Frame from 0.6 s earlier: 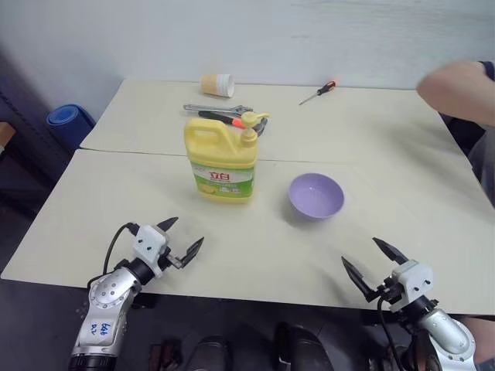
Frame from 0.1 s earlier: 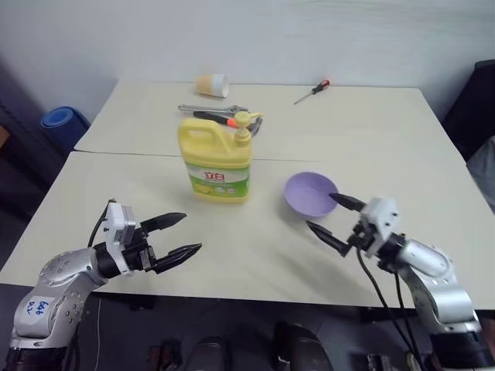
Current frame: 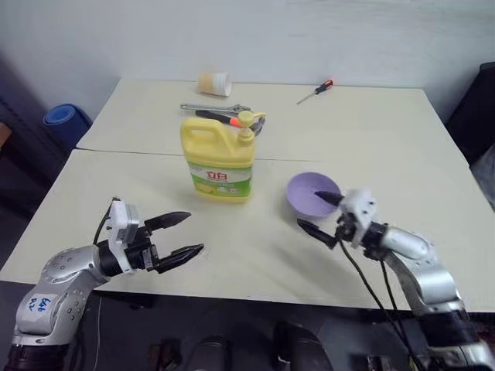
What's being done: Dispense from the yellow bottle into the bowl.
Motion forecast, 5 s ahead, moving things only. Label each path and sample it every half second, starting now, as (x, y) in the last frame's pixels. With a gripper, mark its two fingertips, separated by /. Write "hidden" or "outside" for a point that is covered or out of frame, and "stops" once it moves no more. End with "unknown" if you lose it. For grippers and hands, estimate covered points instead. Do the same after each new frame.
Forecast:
purple bowl: (313, 196) (306, 171) (299, 147) (284, 125) (277, 123) (277, 124) (277, 119) (273, 119) (271, 120) (271, 123) (271, 125)
left gripper: (191, 214)/(204, 245) (202, 157)/(211, 177) (213, 101)/(218, 110) (242, 75)/(244, 78) (252, 98)/(253, 101) (252, 101)/(254, 104) (246, 112)/(248, 115) (232, 108)/(234, 112) (236, 90)/(239, 93) (260, 102)/(263, 106) (256, 97)/(258, 100)
right gripper: (296, 220)/(314, 192) (289, 195)/(302, 176) (283, 171)/(290, 160) (268, 148)/(274, 140) (262, 146)/(267, 138) (261, 145)/(267, 138) (263, 140)/(268, 132) (257, 141)/(263, 133) (257, 143)/(262, 135) (259, 147)/(265, 139) (258, 148)/(265, 140)

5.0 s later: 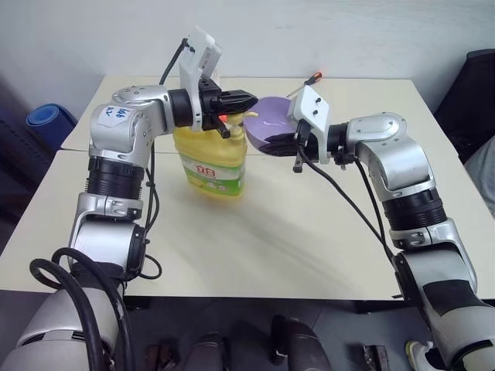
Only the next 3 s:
purple bowl: (271, 125) (271, 126) (271, 126) (271, 127) (269, 128) (298, 150) (338, 178)
left gripper: (256, 97)/(258, 100) (255, 101)/(258, 104) (254, 104)/(257, 107) (253, 107)/(255, 110) (251, 108)/(253, 111) (214, 119)/(216, 122) (165, 131)/(167, 135)
right gripper: (258, 148)/(265, 140) (258, 149)/(264, 140) (258, 149)/(264, 141) (256, 149)/(262, 141) (255, 150)/(262, 142) (284, 170)/(291, 162) (324, 196)/(331, 189)

